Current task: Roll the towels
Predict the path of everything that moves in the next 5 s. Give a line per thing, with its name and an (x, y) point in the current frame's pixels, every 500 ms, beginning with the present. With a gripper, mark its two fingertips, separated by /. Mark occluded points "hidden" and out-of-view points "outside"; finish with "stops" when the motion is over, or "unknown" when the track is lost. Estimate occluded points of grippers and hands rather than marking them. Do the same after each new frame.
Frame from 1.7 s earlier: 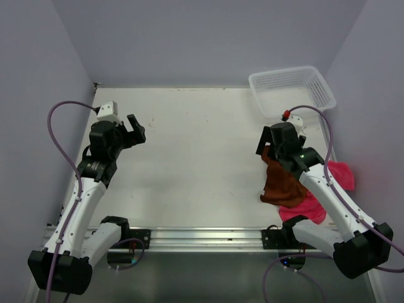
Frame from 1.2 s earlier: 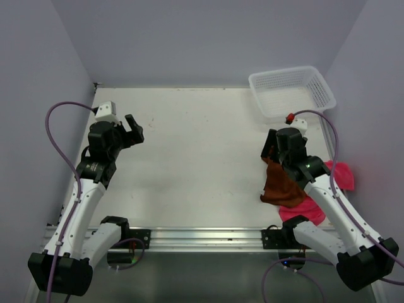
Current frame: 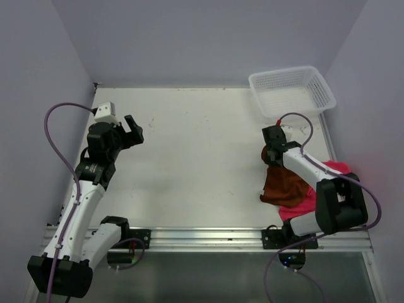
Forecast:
brown towel: (282, 183) (265, 146) (225, 139) (187, 160) (182, 166) (182, 166) (182, 166) (182, 166) (188, 163) (201, 160) (206, 162)
robot's left gripper: (119, 133)/(140, 128) (119, 133)/(141, 128) (119, 133)/(141, 128) (118, 133)/(140, 128) (120, 133)/(142, 128) (122, 134)/(144, 129) (124, 134)/(145, 130) (124, 134)/(146, 130) (129, 133)/(150, 130) (145, 139)/(163, 138) (172, 161)/(186, 164)
robot's right gripper: (273, 162)/(274, 162) (285, 122)/(285, 122) (231, 112)/(231, 112) (190, 126)/(198, 124) (198, 157)/(203, 155) (193, 180)/(197, 178) (192, 182)/(196, 180) (194, 181)/(194, 181) (202, 152)/(202, 152) (240, 144)/(240, 144) (243, 146)/(243, 146)

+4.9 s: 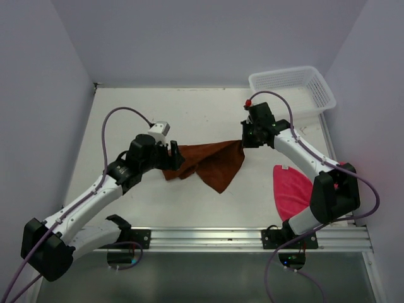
brown towel: (206, 162) (206, 162) (206, 162) (207, 161) (209, 160) (216, 157) (219, 154) (220, 156) (217, 158) stops
robot's left gripper: (169, 156)/(184, 159) (187, 178)/(200, 184) (188, 172)/(198, 176) (189, 173)/(189, 173) (180, 164)/(180, 164) (146, 145)/(146, 145) (134, 138)/(134, 138) (141, 148)/(141, 148) (148, 139)/(148, 139) (151, 131)/(151, 131) (140, 136)/(156, 132)
robot's right gripper: (242, 146)/(242, 146) (242, 147)/(242, 147) (242, 147)/(242, 147) (243, 148)/(243, 148) (244, 148)/(244, 148) (256, 135)/(256, 135) (267, 133)/(267, 133) (275, 139)/(275, 139) (275, 142)/(275, 142) stops

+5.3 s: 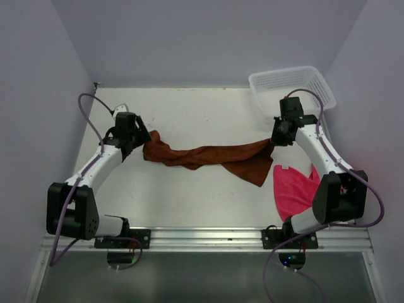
robot's left gripper: (132, 143)/(147, 136) (141, 166)/(144, 164) (143, 164)/(147, 162) (143, 161)/(147, 158) (143, 158)/(147, 156) (145, 152)/(147, 151) (145, 152)/(145, 152) (140, 148)/(140, 148) (142, 153)/(142, 153) (147, 168)/(147, 168) (142, 172)/(146, 170)

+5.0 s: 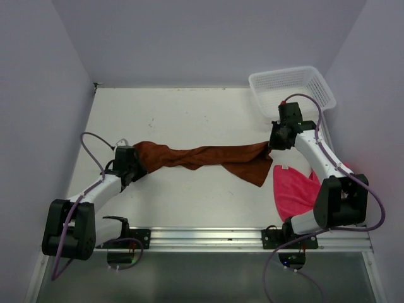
brown towel: (211, 159) (211, 159) (211, 159) (207, 157) (201, 153) (194, 149) (195, 144) (191, 141) (189, 146) (189, 159) (187, 161)
robot's left gripper: (142, 172)/(146, 170) (142, 170)/(145, 167) (142, 171)/(147, 169) (144, 169)/(148, 167) (145, 163)/(145, 163) (121, 113)/(121, 113) (111, 115)/(111, 115) (107, 112)/(107, 112) (96, 116)/(96, 116) (88, 130)/(88, 130) (96, 134)/(96, 134)
robot's right gripper: (271, 147)/(272, 147) (271, 148)/(271, 148) (271, 148)/(271, 148) (271, 148)/(271, 148) (272, 148)/(272, 148) (272, 144)/(272, 144) (277, 128)/(277, 128) (278, 124)/(278, 124) (285, 131)/(285, 131) (286, 146)/(286, 146) (272, 141)/(273, 141)

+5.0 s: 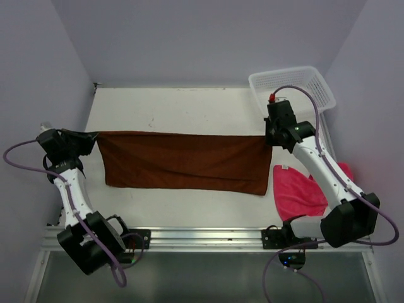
brown towel: (187, 162) (189, 150) (197, 151) (191, 154) (191, 155) (191, 159) stops
robot's left gripper: (97, 133)/(97, 133) (109, 118)/(109, 118) (116, 122)/(116, 122) (113, 127)/(113, 127) (113, 129)/(113, 129) (112, 138)/(112, 138) (111, 144)/(111, 144) (111, 148)/(111, 148) (112, 151)/(112, 151) stops
robot's right gripper: (272, 140)/(272, 140) (271, 130)/(271, 130) (272, 127)/(272, 127) (271, 140)/(272, 140) (271, 141)/(271, 141) (270, 148)/(271, 148) (270, 155)/(270, 155) (270, 161)/(270, 161) (267, 166)/(268, 166) (263, 168)/(267, 165) (260, 162)/(262, 161)

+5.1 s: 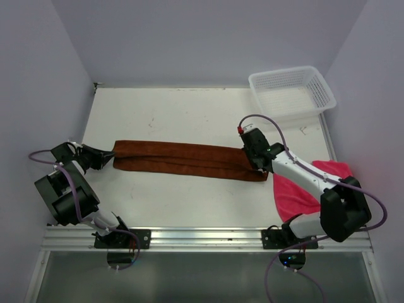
robot's left gripper: (113, 153)/(113, 153) (113, 153)/(113, 153) (113, 153)/(113, 153) (113, 153)/(114, 153) (115, 156)/(115, 156) (111, 161)/(111, 161) (110, 165)/(111, 161) (102, 158)/(107, 149) (115, 131)/(125, 125) (152, 137)/(163, 136) (138, 132)/(150, 131)
robot's right gripper: (257, 162)/(260, 161) (256, 171)/(257, 170) (251, 177)/(253, 177) (252, 180)/(254, 179) (252, 179)/(254, 179) (253, 179)/(254, 179) (253, 179)/(254, 179) (248, 175)/(254, 173) (262, 158)/(269, 158) (257, 158)/(263, 160) (201, 169)/(205, 166)

